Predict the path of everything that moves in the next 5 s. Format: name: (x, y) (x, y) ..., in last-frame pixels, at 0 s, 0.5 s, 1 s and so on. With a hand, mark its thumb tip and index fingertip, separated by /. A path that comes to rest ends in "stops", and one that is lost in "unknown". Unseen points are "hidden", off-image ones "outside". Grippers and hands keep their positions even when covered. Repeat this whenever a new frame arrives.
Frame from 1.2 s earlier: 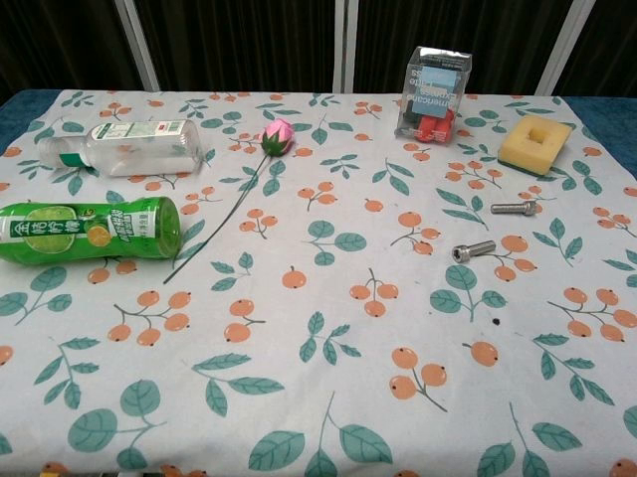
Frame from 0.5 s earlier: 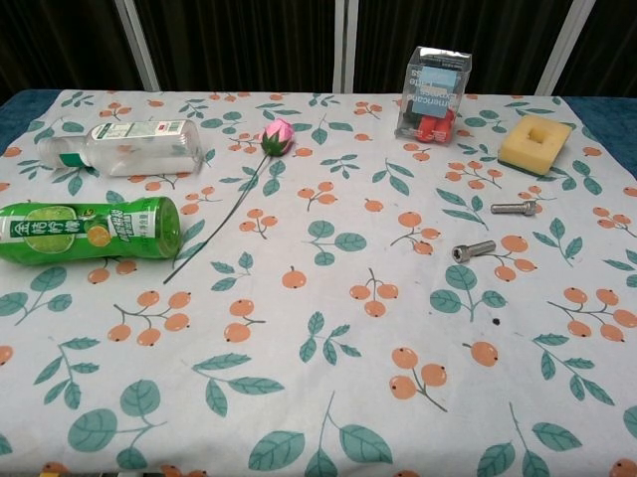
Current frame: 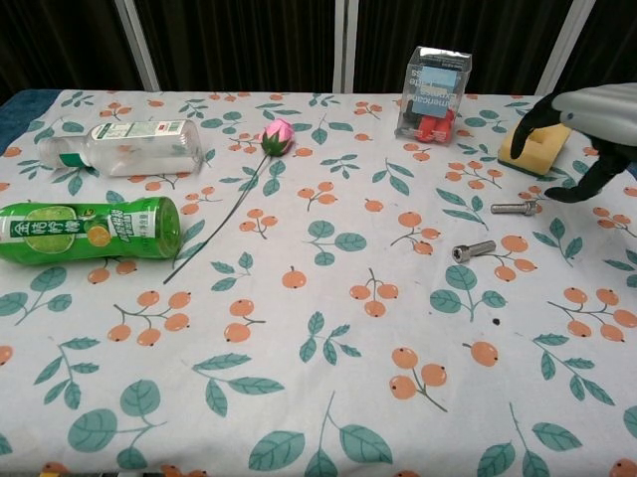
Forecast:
silver socket-head bolt: (515, 209) (515, 209) (512, 206) (499, 199) (480, 188) (475, 184) (475, 183) (476, 184) (476, 184) (476, 184) hidden
five-fingered robot hand: (546, 193)/(515, 156) (507, 214)/(488, 192) (501, 215)/(488, 201) (491, 206)/(481, 200) (480, 184)/(470, 177) (478, 177)/(469, 170) (480, 176)/(468, 168) (484, 161)/(468, 137) (508, 159)/(483, 127) (508, 206)/(481, 180) (496, 244)/(475, 224)

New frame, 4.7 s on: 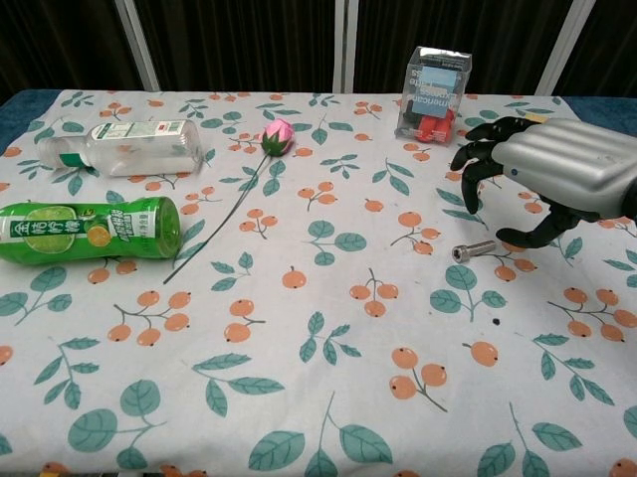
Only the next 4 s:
silver socket-head bolt: (473, 250) (473, 250) (471, 250) (474, 236) (466, 214) (460, 223) stops
five-fingered robot hand: (499, 234)/(473, 211) (495, 251)/(477, 233) (489, 251)/(476, 238) (489, 232)/(477, 223) (479, 206)/(466, 200) (470, 217)/(457, 212) (469, 222)/(454, 216) (476, 226)/(429, 202) (526, 182)/(479, 122)

